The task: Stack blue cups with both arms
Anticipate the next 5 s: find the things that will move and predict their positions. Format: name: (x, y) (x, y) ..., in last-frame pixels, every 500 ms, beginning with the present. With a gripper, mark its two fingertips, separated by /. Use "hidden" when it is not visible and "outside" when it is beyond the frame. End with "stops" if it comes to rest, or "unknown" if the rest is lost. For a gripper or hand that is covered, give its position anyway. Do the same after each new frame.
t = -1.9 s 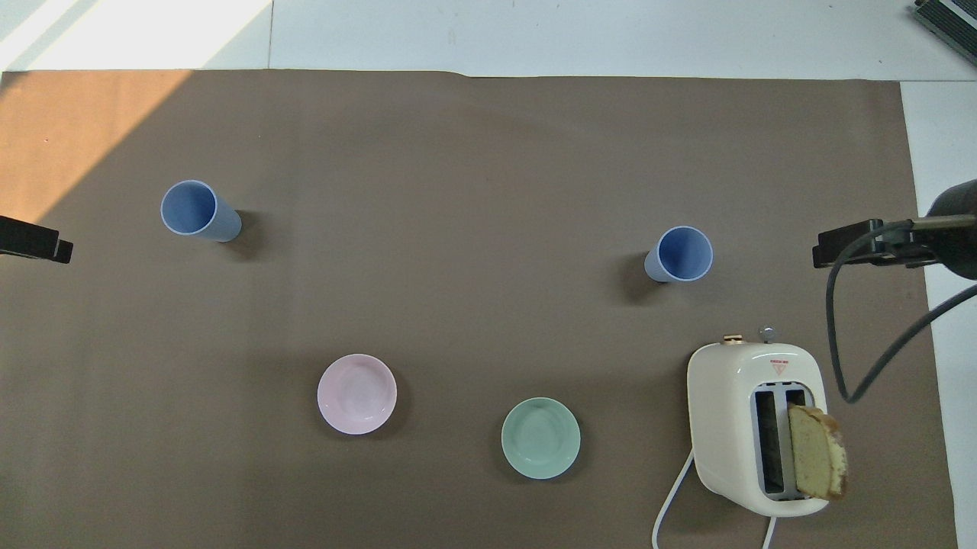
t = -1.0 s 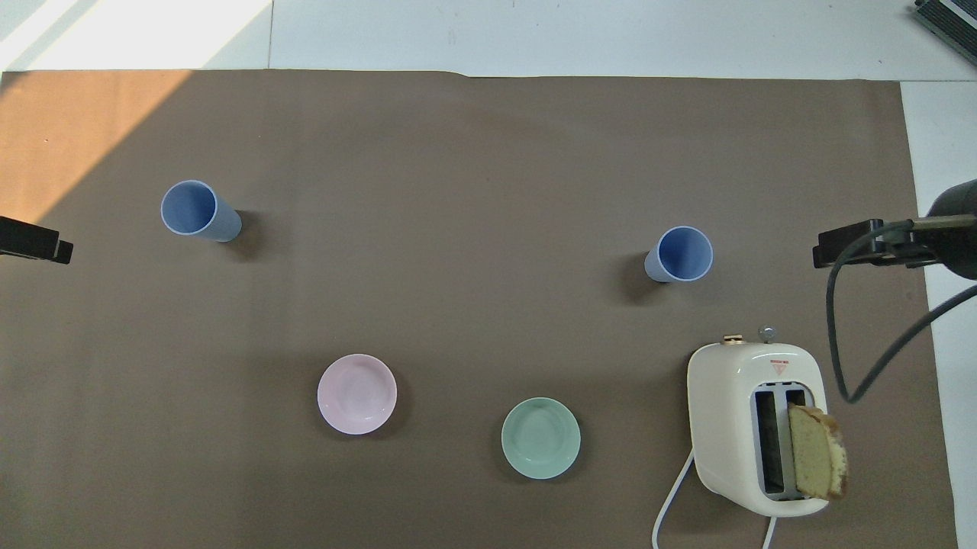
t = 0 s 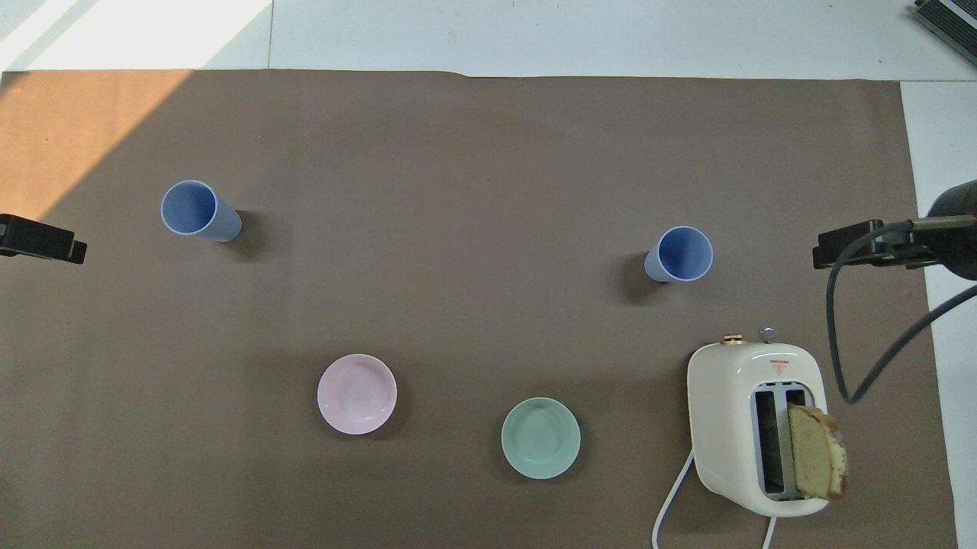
robot's left gripper: (74, 252)/outside (73, 251)/outside (72, 234)/outside (80, 221)/outside (100, 205)/(21, 196) (116, 180)/(41, 173) (129, 179)/(60, 174) (164, 184)/(103, 182) (183, 205)/(129, 205) (175, 215)/(170, 215) (172, 211)/(169, 211)

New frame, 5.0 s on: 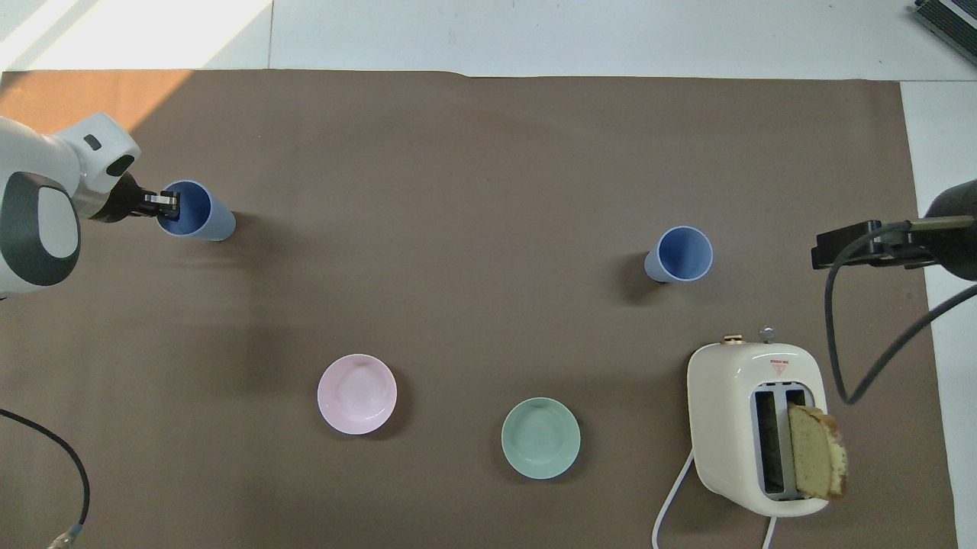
blue cup: (195, 210) (250, 199) (353, 218) (425, 248) (440, 258) (448, 264) stops
robot's left gripper: (172, 211)/(169, 211) (225, 199)/(222, 199) (337, 221)/(335, 221) (410, 256)/(407, 256) (430, 266)/(417, 268) (402, 243)/(345, 252) (246, 230)/(180, 233) (127, 227)/(50, 228) (77, 230)/outside stops
robot's right gripper: (904, 258)/(818, 259) (904, 258)/(818, 259) (904, 258)/(818, 259) (904, 258)/(818, 259) (904, 258)/(818, 259) (904, 258)/(818, 259) (901, 255)/(815, 255) (818, 254)/(746, 254) (753, 259)/(694, 259) (735, 258)/(680, 257) (711, 262)/(684, 262)

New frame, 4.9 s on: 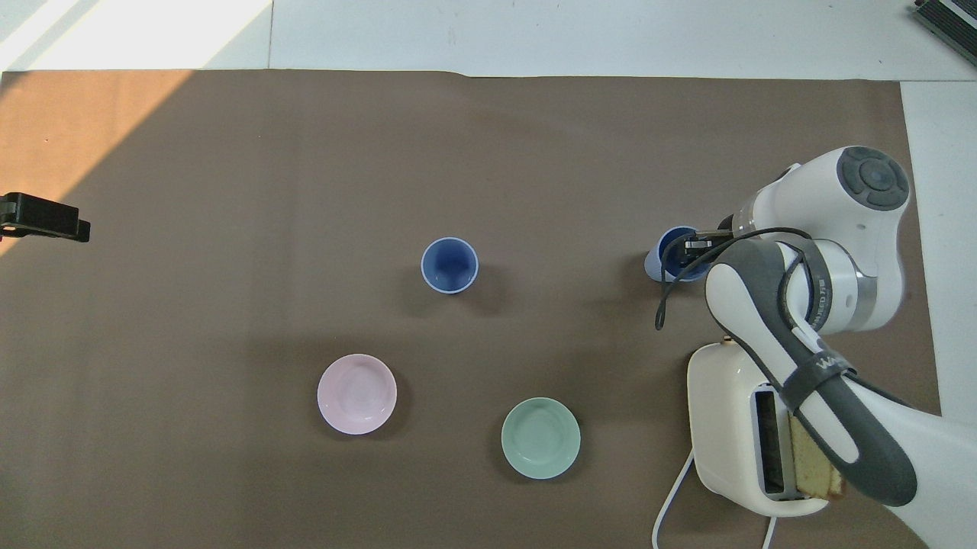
blue cup: (679, 255) (680, 250) (658, 228) (536, 241) (441, 251) (438, 252) (445, 255) (446, 261) stops
robot's right gripper: (715, 262)/(682, 262) (699, 257)/(697, 257) (702, 227)/(699, 227) (599, 217)/(596, 217) (460, 271)/(458, 271) (471, 260)/(468, 260) (479, 268)/(477, 267) (482, 274)/(466, 272) (525, 261)/(464, 251) (670, 214)/(598, 211) (812, 198)/(731, 204)

